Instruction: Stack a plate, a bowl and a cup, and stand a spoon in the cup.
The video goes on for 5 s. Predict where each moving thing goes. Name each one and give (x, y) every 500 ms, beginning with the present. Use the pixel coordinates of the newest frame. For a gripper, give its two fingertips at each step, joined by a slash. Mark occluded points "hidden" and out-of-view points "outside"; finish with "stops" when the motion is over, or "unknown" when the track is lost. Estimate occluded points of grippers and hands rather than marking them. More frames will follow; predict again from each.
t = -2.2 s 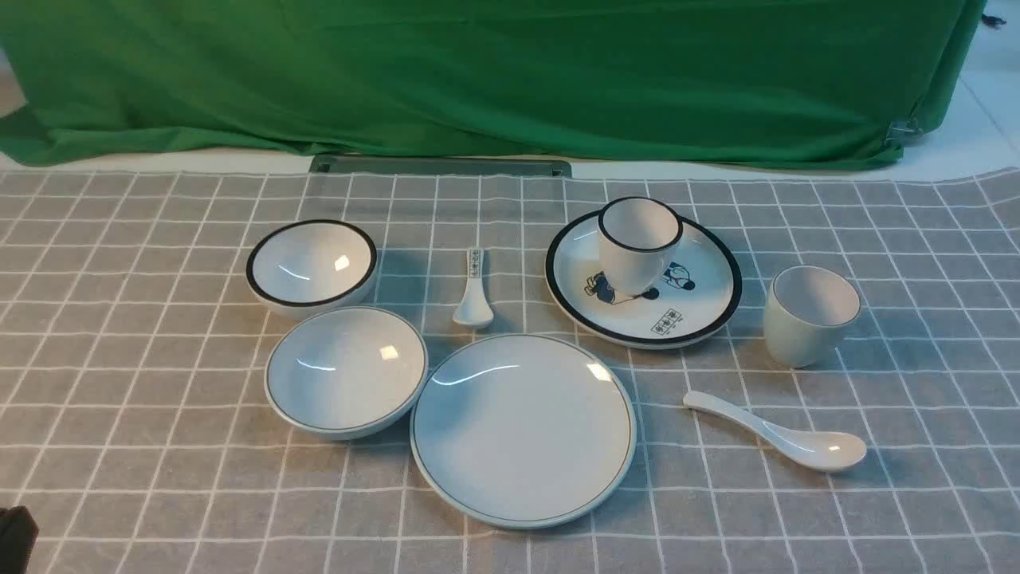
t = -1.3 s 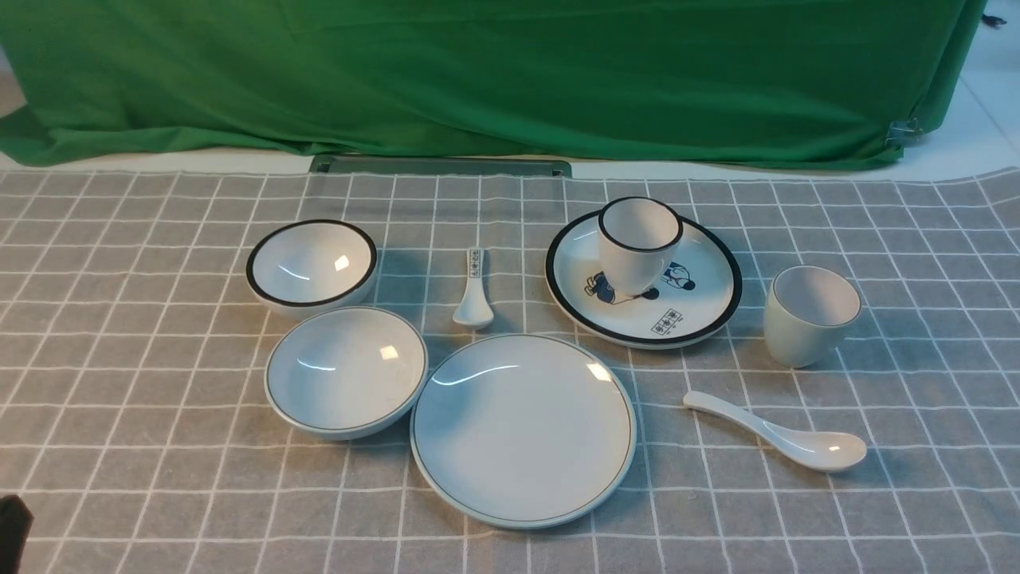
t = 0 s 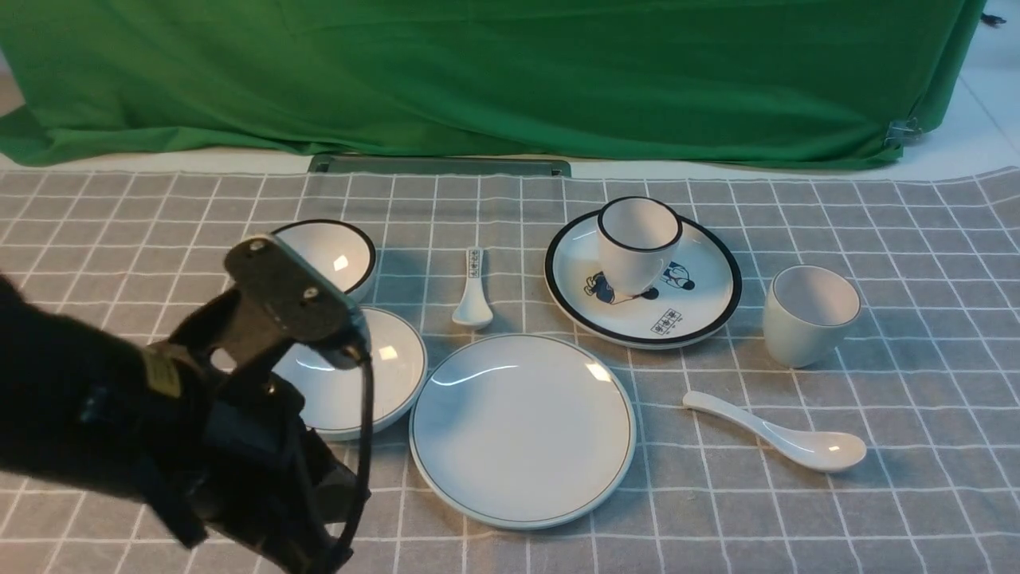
white bowl with thin rim line: (346, 373) (346, 373) (346, 373) (321, 381) (470, 399) (510, 408) (525, 414) stops
plain white cup: (811, 316) (811, 316) (811, 316) (811, 316) (811, 316) (811, 316) (811, 316) (811, 316) (811, 316) (784, 289) (695, 324)
robot's left gripper: (345, 483)/(346, 485) (330, 399)/(336, 406) (337, 403)/(355, 449) (340, 410)/(344, 422) (490, 448)/(491, 452) (541, 452)/(542, 458) (559, 412)/(586, 470) (435, 314)/(436, 314) (243, 439)/(245, 441) (238, 443)/(240, 445) (234, 438)/(235, 440)
robot's right gripper: outside outside (1005, 412)/outside (1004, 410)/outside (1005, 399)/outside (999, 411)/outside (865, 377)/(914, 352) (730, 265)/(771, 249) (719, 303)/(752, 291) (721, 264)/(729, 260) (440, 389)/(449, 381)

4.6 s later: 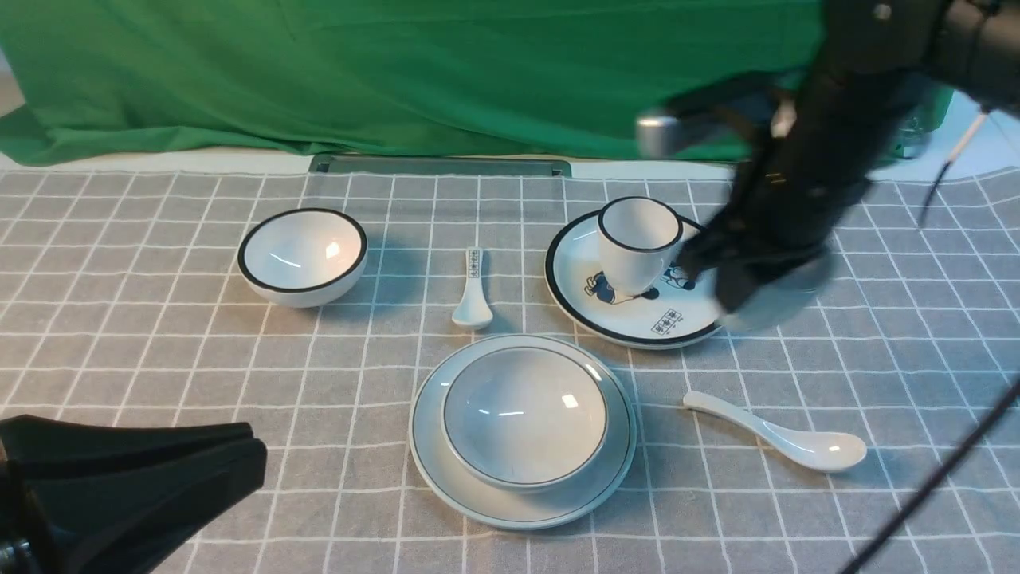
plain white cup: (778, 282) (674, 335) (571, 387) (528, 403) stops
large white spoon: (779, 434) (779, 434) (779, 434) (779, 434) (779, 434) (788, 445) (799, 450) (555, 310) (502, 311) (512, 351) (513, 356)
robot's left gripper: (237, 441)/(238, 443) (234, 444)/(236, 446) (234, 455)/(235, 456) (233, 427)/(234, 429) (233, 424)/(234, 426) (233, 425)/(234, 426) (234, 448)/(235, 449) (229, 437)/(231, 439) (226, 439)/(227, 440) (226, 439)/(227, 440) (183, 456)/(184, 458)
robot's right gripper: (646, 257)/(655, 252) (438, 399)/(446, 391) (418, 419)/(456, 385) (551, 202)/(578, 177) (682, 378)/(706, 345) (663, 391)/(683, 358) (683, 394)/(694, 381) (442, 174)/(466, 160) (448, 220)/(469, 208) (436, 266)/(478, 242) (552, 243)/(563, 234)

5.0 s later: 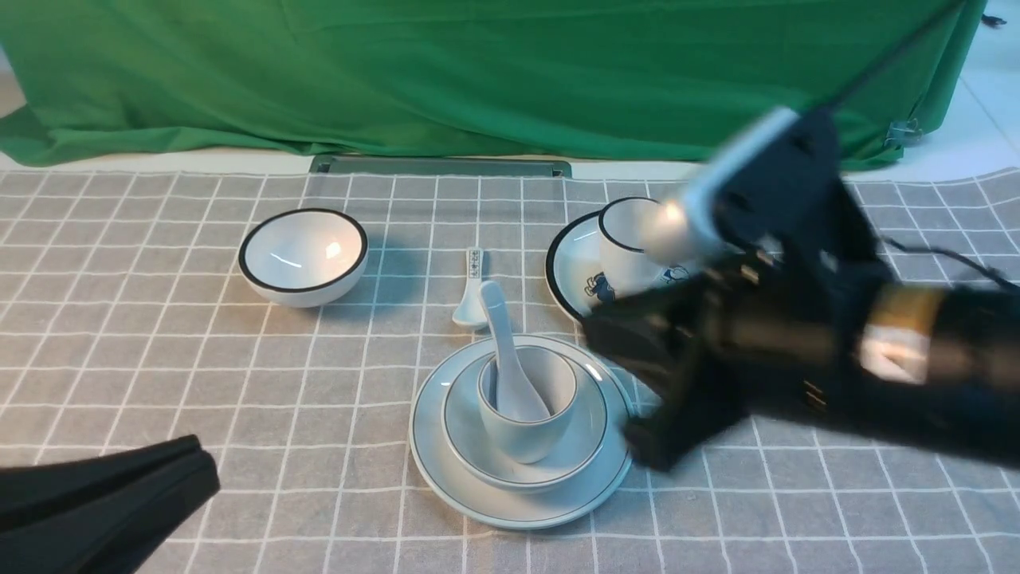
robot's left gripper: (183, 456)/(184, 458) (227, 549)/(229, 551) outside outside outside outside outside (23, 464)/(26, 465) outside outside outside
robot's right gripper: (552, 243)/(563, 234) (692, 390)/(695, 388) (838, 304)/(840, 302) outside outside outside outside outside stops

